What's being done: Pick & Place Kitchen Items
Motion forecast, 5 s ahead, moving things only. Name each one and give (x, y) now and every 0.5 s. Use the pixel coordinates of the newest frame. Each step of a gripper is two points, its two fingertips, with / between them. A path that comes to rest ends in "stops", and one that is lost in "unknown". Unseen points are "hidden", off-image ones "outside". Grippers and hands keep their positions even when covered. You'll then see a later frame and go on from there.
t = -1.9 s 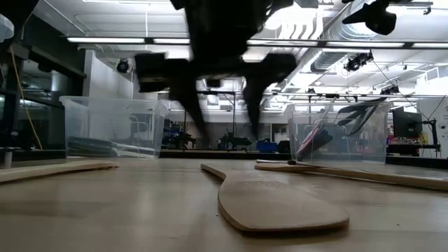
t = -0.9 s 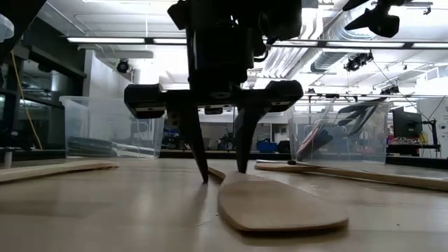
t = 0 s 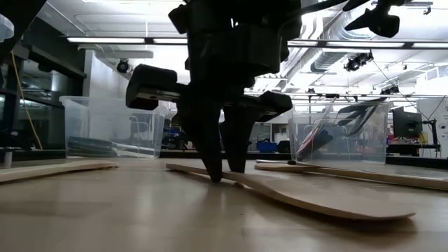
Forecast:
wide wooden spatula: (288, 192) (279, 132) (252, 41) (206, 10) (115, 2) hidden hidden hidden hidden hidden hidden
robot's left gripper: (227, 184)/(213, 185) (238, 138)/(228, 137) (240, 48)/(239, 44) (200, 15)/(204, 12) outside outside outside outside outside outside outside
robot's right gripper: (344, 11)/(346, 29) (345, 13)/(347, 30) (346, 13)/(348, 30) (347, 15)/(349, 32) (347, 15)/(349, 32) (349, 16)/(351, 33) (348, 19)/(351, 35) (349, 18)/(352, 34) (352, 13)/(356, 30) (355, 8)/(359, 27) (355, 9)/(359, 27)

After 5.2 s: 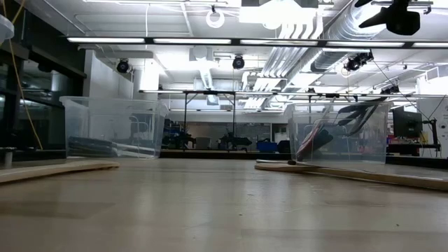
robot's left gripper: outside outside outside outside outside outside outside outside outside (133, 29)/(149, 23) (154, 43)/(171, 42)
robot's right gripper: (355, 9)/(359, 27) (355, 9)/(359, 27) (355, 25)/(360, 42) outside/(350, 16) outside outside outside outside outside outside outside/(376, 0)

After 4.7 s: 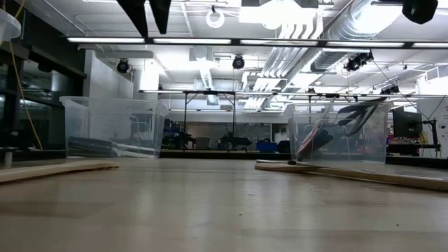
robot's left gripper: (146, 37)/(162, 35) (157, 50)/(174, 50) (151, 77)/(171, 80) (103, 99)/(126, 106) (73, 124)/(97, 134) (62, 140)/(87, 150) (68, 153)/(94, 158) (54, 164)/(80, 168) (46, 175)/(80, 179) (49, 183)/(69, 185) (55, 183)/(68, 185)

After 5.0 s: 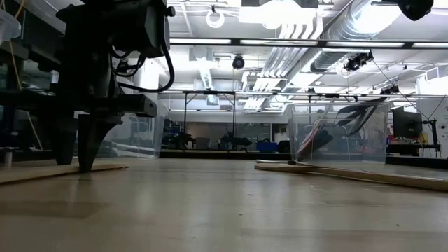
long wooden spatula: (55, 170) (56, 170) (57, 169) (76, 141) (124, 90) (127, 48) (112, 22) hidden hidden hidden hidden
robot's left gripper: (55, 183)/(68, 185) (53, 184)/(66, 186) (56, 183)/(68, 185) (126, 140)/(135, 139) (188, 84)/(197, 80) (177, 50)/(183, 45) outside outside outside outside outside

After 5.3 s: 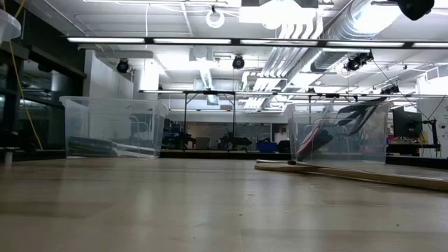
robot's left gripper: outside outside outside outside outside outside outside outside (173, 11)/(171, 1) (168, 8)/outside (168, 11)/(167, 0)

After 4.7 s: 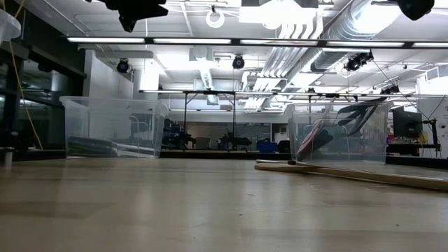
robot's right gripper: outside outside outside outside/(370, 1) (354, 7)/(355, 28) (325, 22)/(331, 41) (304, 20)/(310, 39) (302, 49)/(310, 61) (310, 95)/(322, 99) (305, 135)/(321, 137) (298, 155)/(314, 155)

